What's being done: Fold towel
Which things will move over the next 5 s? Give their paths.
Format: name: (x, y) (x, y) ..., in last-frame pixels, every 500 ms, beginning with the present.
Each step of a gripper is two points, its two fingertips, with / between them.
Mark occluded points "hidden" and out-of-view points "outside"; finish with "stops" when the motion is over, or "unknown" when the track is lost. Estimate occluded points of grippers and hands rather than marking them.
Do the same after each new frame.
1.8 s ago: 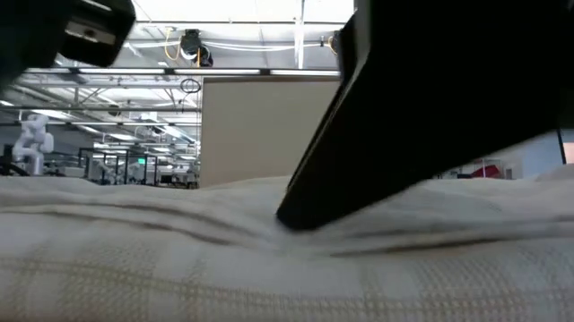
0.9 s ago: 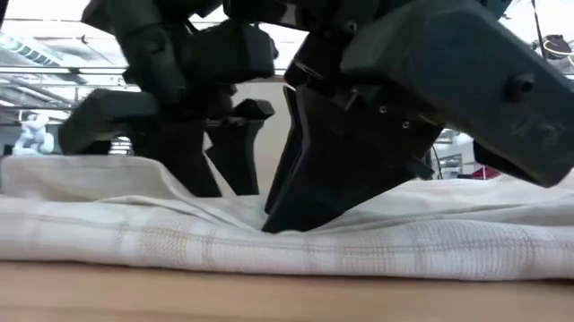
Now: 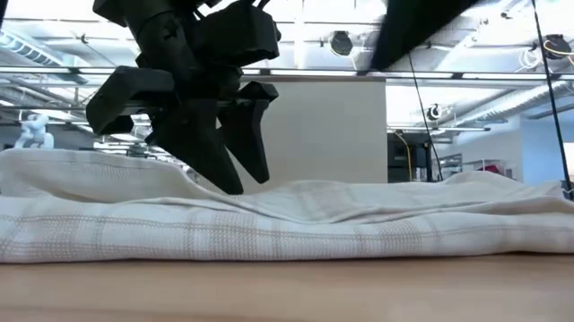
cream plaid towel: (287, 217) (287, 217) (287, 218) (283, 219) (242, 217) (224, 201) (223, 202) (221, 203) (220, 204) (218, 201) (216, 199)
robot's left gripper: (264, 182)/(238, 195) (322, 129)/(302, 137) (348, 204)/(334, 222) (348, 218)/(334, 238) (345, 221)/(330, 242) (348, 219)/(334, 240) (311, 150)/(290, 167) (218, 179)/(183, 196) (227, 212)/(199, 233) stops
robot's right gripper: (371, 71)/(356, 73) outside/(538, 93) outside outside/(559, 219) (506, 175)/(505, 175) (344, 75)/(344, 75) (357, 95)/(357, 95) (352, 108)/(352, 108) (278, 152)/(278, 151) (221, 184)/(221, 166) outside

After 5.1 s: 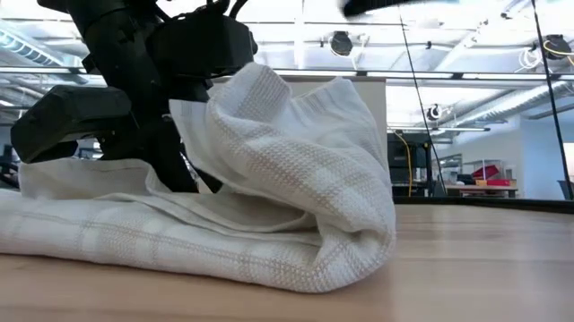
cream plaid towel: (215, 199) (211, 202) (193, 219) (188, 220) (188, 226) (187, 224) (186, 226) (201, 217) (235, 206) (244, 206) (288, 210)
robot's left gripper: (227, 214)/(196, 236) (227, 215)/(196, 237) (217, 204)/(181, 226) (224, 99)/(171, 95) (215, 187)/(138, 203) (211, 207)/(130, 231) (195, 210)/(102, 236) (165, 213)/(34, 244) (170, 208)/(46, 241) (162, 220)/(61, 249) (44, 259)/outside
robot's right gripper: (332, 7)/(333, 12) (294, 130)/(313, 121) (232, 217)/(258, 200) (223, 220)/(251, 202) (238, 147)/(258, 137) (270, 134)/(285, 123) (264, 202)/(278, 190) (302, 208)/(309, 190) (311, 138)/(318, 127) (274, 134)/(282, 135) (379, 245)/(360, 224)

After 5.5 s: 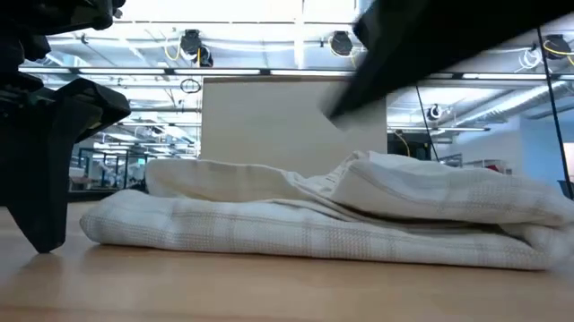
cream plaid towel: (332, 213) (332, 213) (334, 213) (364, 203) (372, 193) (374, 193) (376, 195) (374, 196) (368, 195) (364, 193) (383, 186)
robot's left gripper: (65, 250)/outside (76, 236)/outside (76, 235)/outside (118, 213)/(53, 237) (178, 143)/(158, 160) (191, 186)/(177, 209) (189, 182)/(188, 183) (191, 177)/(190, 178) (182, 172)/(181, 173) (207, 99)/(206, 101) (314, 66)/(313, 68)
robot's right gripper: (361, 128)/(342, 130) (161, 134)/(183, 135) (130, 244)/(153, 226) (186, 200)/(187, 199) (199, 173)/(200, 172) (199, 172)/(200, 172) (208, 176)/(211, 173) (311, 57)/(313, 71) (405, 151)/(406, 148) (373, 229)/(376, 218) (358, 229)/(362, 218)

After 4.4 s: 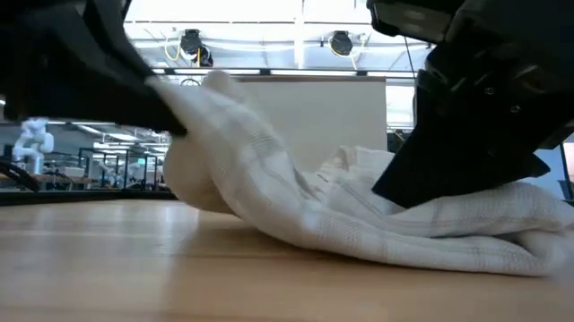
cream plaid towel: (361, 195) (378, 183) (400, 198) (422, 216) (428, 218) (411, 217) (388, 217) (365, 217) (359, 215) (357, 213) (382, 208)
robot's left gripper: (193, 123)/(192, 124) (297, 50)/(296, 51) (364, 99)/(362, 102) (378, 150)/(375, 155) (375, 157)/(373, 163) (382, 141)/(378, 147) (386, 154)/(383, 160) (380, 163)/(368, 181) (400, 133)/(374, 178) (398, 125)/(381, 168) (377, 106)/(365, 151)
robot's right gripper: (381, 230)/(384, 220) (360, 229)/(363, 219) (353, 229)/(356, 219) (426, 155)/(405, 158) outside/(548, 141) (463, 239)/(451, 224) (434, 229)/(425, 215) (395, 117)/(387, 120) (396, 60)/(375, 88) (396, 149)/(378, 152) (421, 148)/(419, 148)

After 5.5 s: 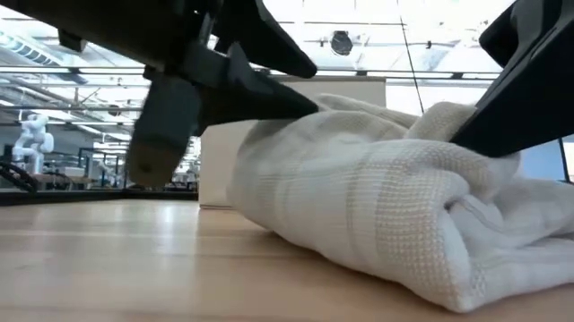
cream plaid towel: (413, 201) (425, 197) (436, 193) (448, 190) (448, 174) (447, 186) (441, 213) (445, 193) (430, 131) (378, 62) (301, 12)
robot's left gripper: (318, 70)/(317, 108) (348, 143)/(349, 171) (351, 192)/(350, 216) (350, 196)/(348, 220) (349, 197)/(347, 221) (350, 197)/(348, 221) (350, 198)/(348, 222) (349, 200)/(346, 224) (355, 157)/(356, 177) outside outside
robot's right gripper: (465, 155)/(464, 155) (476, 152)/(475, 152) outside/(572, 137) outside/(556, 52) outside (517, 123)/(402, 94) outside/(470, 227) (473, 253)/(441, 213) (450, 139)/(444, 136) outside outside

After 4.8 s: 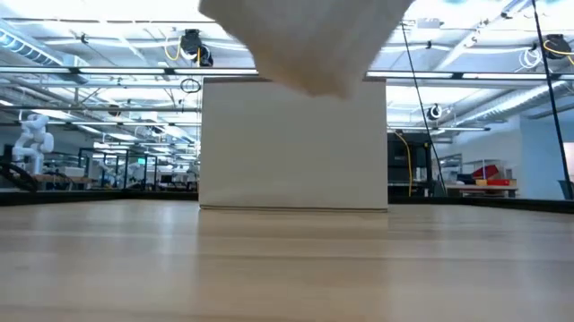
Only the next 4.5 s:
cream plaid towel: (314, 13) (282, 10) (283, 29) hidden hidden hidden hidden hidden hidden hidden
robot's left gripper: outside outside outside outside outside outside outside (226, 22)/(207, 16) (341, 48)/(333, 39) (406, 80)/(416, 71)
robot's right gripper: outside outside outside (276, 80)/(277, 81) (293, 131)/(296, 133) (303, 113)/(316, 117) (325, 47)/(334, 58) outside/(409, 11) outside outside

